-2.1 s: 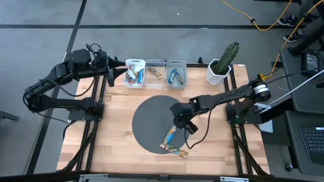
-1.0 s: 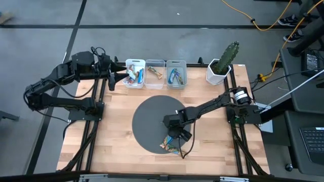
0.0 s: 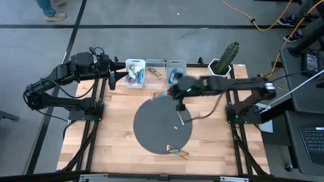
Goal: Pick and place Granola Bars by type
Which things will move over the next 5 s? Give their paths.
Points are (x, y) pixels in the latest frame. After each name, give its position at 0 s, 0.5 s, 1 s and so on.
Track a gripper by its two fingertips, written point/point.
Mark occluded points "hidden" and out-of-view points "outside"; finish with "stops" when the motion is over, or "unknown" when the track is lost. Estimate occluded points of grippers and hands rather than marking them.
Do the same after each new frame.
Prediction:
blue and gold granola bar: (160, 96) (158, 73) (155, 51) (154, 61) (154, 69) (154, 72) stops
robot's left gripper: (126, 67)/(129, 73) (126, 66)/(129, 72) (127, 63)/(131, 68) (128, 63)/(132, 67) (128, 62)/(132, 67) (129, 63)/(132, 68) (129, 67)/(132, 73) (129, 67)/(132, 73) (129, 66)/(132, 72) (126, 71)/(129, 76) (123, 72)/(127, 77)
robot's right gripper: (166, 95)/(166, 94) (169, 76)/(169, 74) (162, 47)/(162, 46) (158, 67)/(158, 66) (158, 68)/(159, 66) (162, 76)/(164, 71) (177, 100)/(177, 94) (187, 121)/(185, 114) (192, 151)/(191, 145) (180, 161)/(179, 152) (180, 162)/(179, 149)

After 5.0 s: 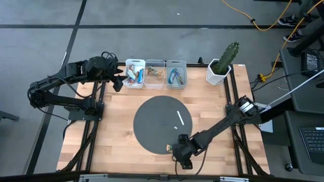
teal and gold granola bar: (178, 152) (177, 151) (186, 138) (177, 107) (167, 76) (162, 62) (160, 61) (157, 59) (149, 55) (151, 60) (152, 74)
robot's left gripper: (123, 72)/(127, 77) (124, 73)/(127, 78) (124, 73)/(127, 78) (132, 72)/(134, 78) (152, 74)/(152, 82) (154, 56)/(156, 67) (160, 56)/(161, 61) (158, 55)/(159, 56) (150, 51)/(150, 51) (154, 56)/(154, 56) (154, 70)/(155, 71)
robot's right gripper: (180, 162)/(179, 149) (179, 154)/(179, 149) (191, 136)/(191, 135) (185, 95)/(186, 94) (164, 70)/(164, 69) (162, 65)/(163, 64) (160, 62)/(160, 61) (162, 62)/(163, 59) (187, 55)/(190, 46) (187, 72)/(190, 65) (193, 70)/(196, 64)

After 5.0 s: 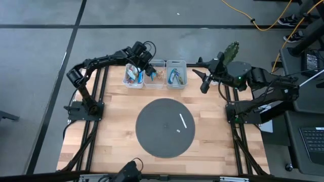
teal and gold granola bar: (152, 74) (160, 79) stops
robot's left gripper: (154, 70)/(155, 71) (146, 66)/(147, 69) (118, 64)/(119, 70) (119, 77)/(119, 81) (125, 83)/(128, 87) (128, 86)/(130, 91) (128, 88)/(129, 93) (129, 100)/(128, 106) stops
robot's right gripper: (193, 70)/(196, 64) (193, 72)/(196, 66) (192, 65)/(196, 58) (192, 63)/(195, 56) (191, 63)/(194, 56) (191, 63)/(194, 56) (189, 63)/(192, 57) stops

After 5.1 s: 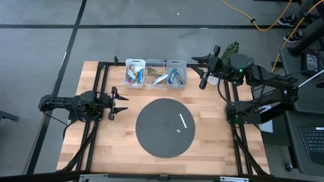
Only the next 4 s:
robot's right gripper: (189, 65)/(191, 59) (187, 77)/(190, 71) (199, 102)/(198, 96) (212, 103)/(210, 97) (208, 110)/(206, 105) (206, 112)/(204, 108) stops

